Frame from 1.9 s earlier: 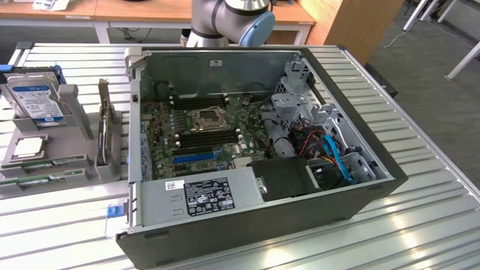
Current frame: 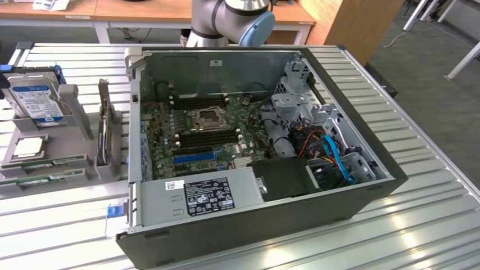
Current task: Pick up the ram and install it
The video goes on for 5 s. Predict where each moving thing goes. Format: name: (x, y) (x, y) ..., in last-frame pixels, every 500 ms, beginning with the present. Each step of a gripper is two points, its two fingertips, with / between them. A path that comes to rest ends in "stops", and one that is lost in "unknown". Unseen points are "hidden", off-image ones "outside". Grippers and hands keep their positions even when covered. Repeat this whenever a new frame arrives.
black two-finger gripper: (0, 99)/(1, 93) (0, 101)/(3, 93) (1, 104)/(5, 94) (1, 106)/(7, 94) (2, 108)/(8, 96) (3, 110)/(10, 97) (4, 111)/(11, 100) (5, 113)/(12, 102) (6, 115)/(13, 103) (8, 117)/(15, 106) (10, 119)/(17, 108)

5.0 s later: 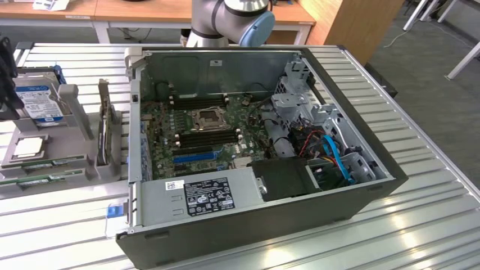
black two-finger gripper: (10, 119)/(17, 108) (11, 121)/(18, 110) (13, 123)/(20, 113) (15, 126)/(22, 116) (17, 128)/(23, 118) (17, 129)/(24, 119) (17, 130)/(24, 119) stops

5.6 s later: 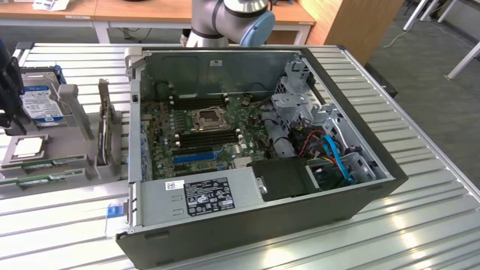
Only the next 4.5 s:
black two-finger gripper: (16, 135)/(23, 124) (15, 136)/(23, 125) (15, 138)/(22, 126) (14, 139)/(22, 127) (15, 139)/(22, 127) (16, 141)/(23, 129) (17, 143)/(25, 130) (18, 144)/(26, 132) stops

